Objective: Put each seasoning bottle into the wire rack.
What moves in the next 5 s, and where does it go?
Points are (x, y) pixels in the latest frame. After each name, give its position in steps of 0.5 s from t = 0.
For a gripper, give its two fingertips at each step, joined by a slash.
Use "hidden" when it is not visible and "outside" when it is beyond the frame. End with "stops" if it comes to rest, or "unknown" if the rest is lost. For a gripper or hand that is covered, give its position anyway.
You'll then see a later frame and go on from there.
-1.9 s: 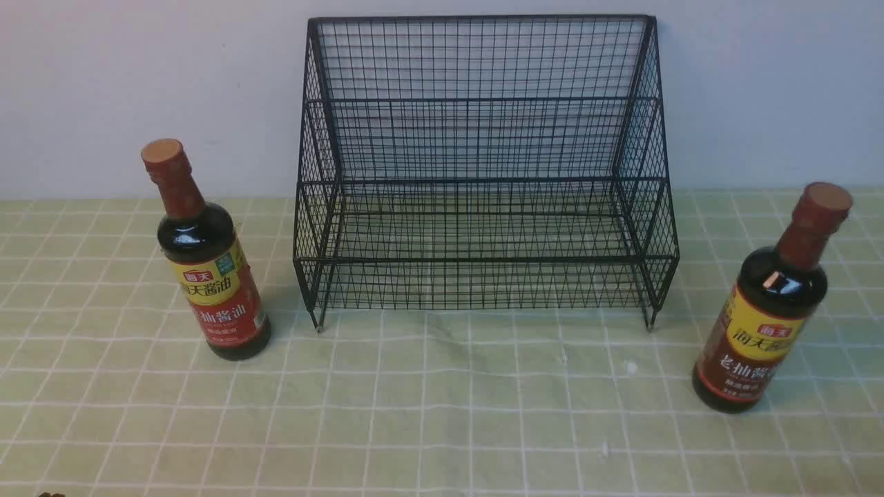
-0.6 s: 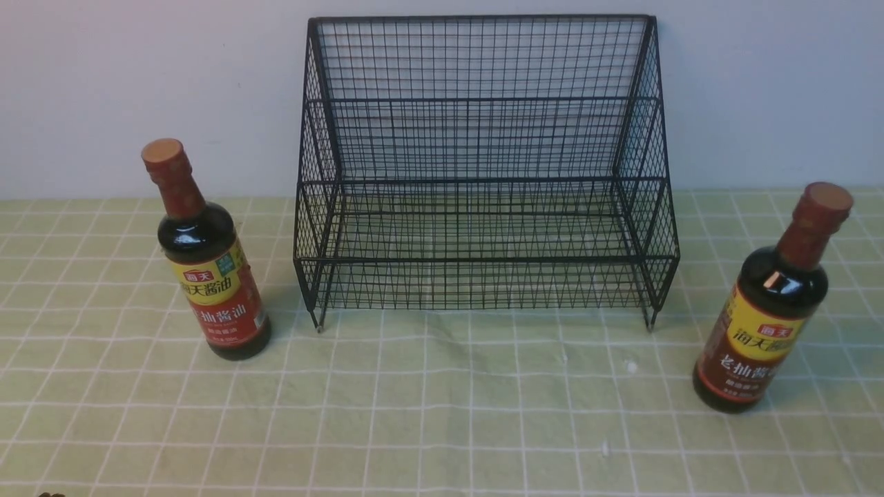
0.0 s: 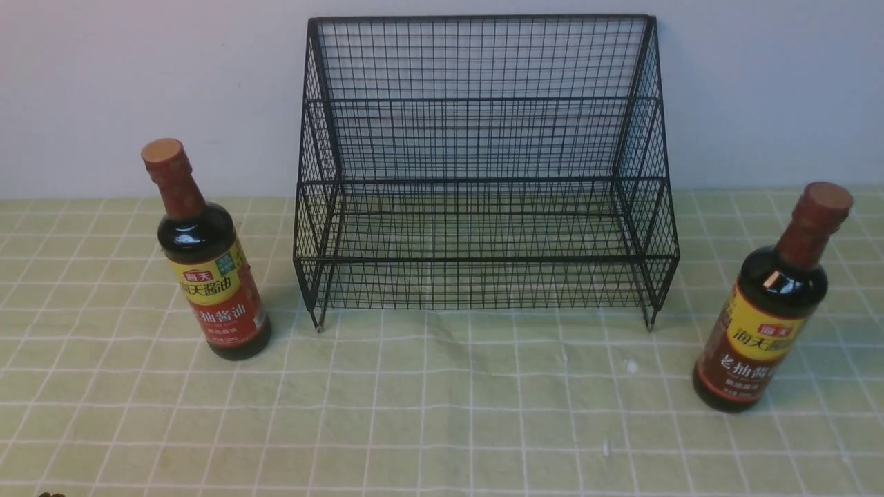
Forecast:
dark soy sauce bottle with brown label: (768, 306) (768, 306) (768, 306) (783, 299) (775, 263) (733, 184) (681, 155) (641, 163) (628, 187) stops
robot's left gripper: outside outside outside outside outside outside outside outside outside outside (61, 491)/(61, 491)
robot's right gripper: outside (827, 176)/outside (775, 218)/(842, 216) (786, 228)/(821, 227) (815, 123)/(853, 122) (789, 17)/(824, 18) outside (627, 85)/(654, 79) (607, 114)/(643, 107) outside outside

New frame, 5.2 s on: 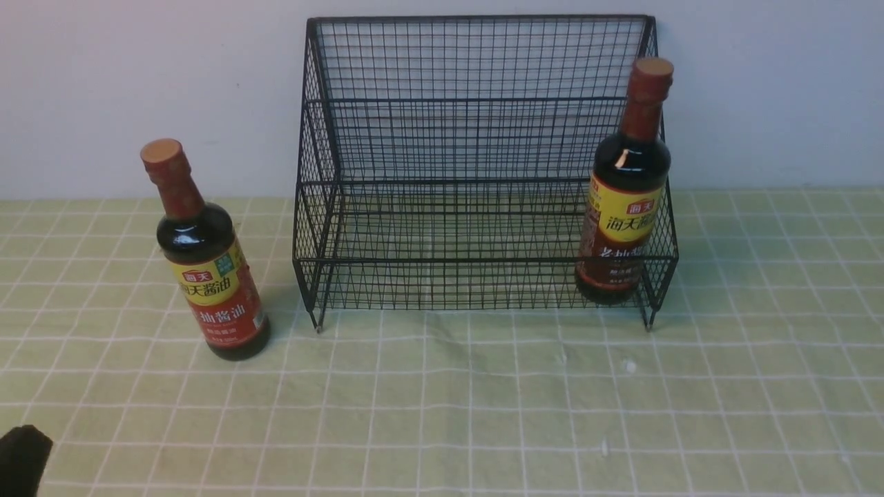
light soy sauce bottle with red label: (207, 260) (207, 260) (207, 260) (207, 260) (207, 260) (207, 260) (208, 260) (210, 262) (235, 216) (281, 138) (326, 60)
robot's left gripper: (41, 447)/(41, 447) outside (149, 216)/(149, 216) (121, 157)/(133, 158) (169, 117)/(238, 127) (134, 127)/(205, 134) (154, 167)/(220, 176) (180, 200)/(212, 205) (144, 131)/(181, 136) outside outside

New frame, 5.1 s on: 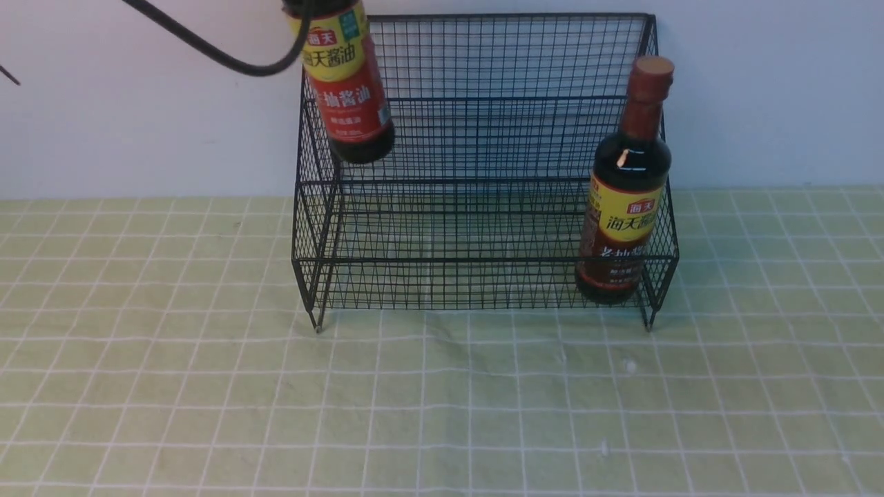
light soy sauce bottle with red label: (336, 44) (356, 121) (360, 133) (364, 144) (367, 150) stops
robot's left gripper: outside (336, 35)/(365, 36) (344, 76)/(372, 79) (322, 20)/(365, 24) outside outside outside outside outside outside outside

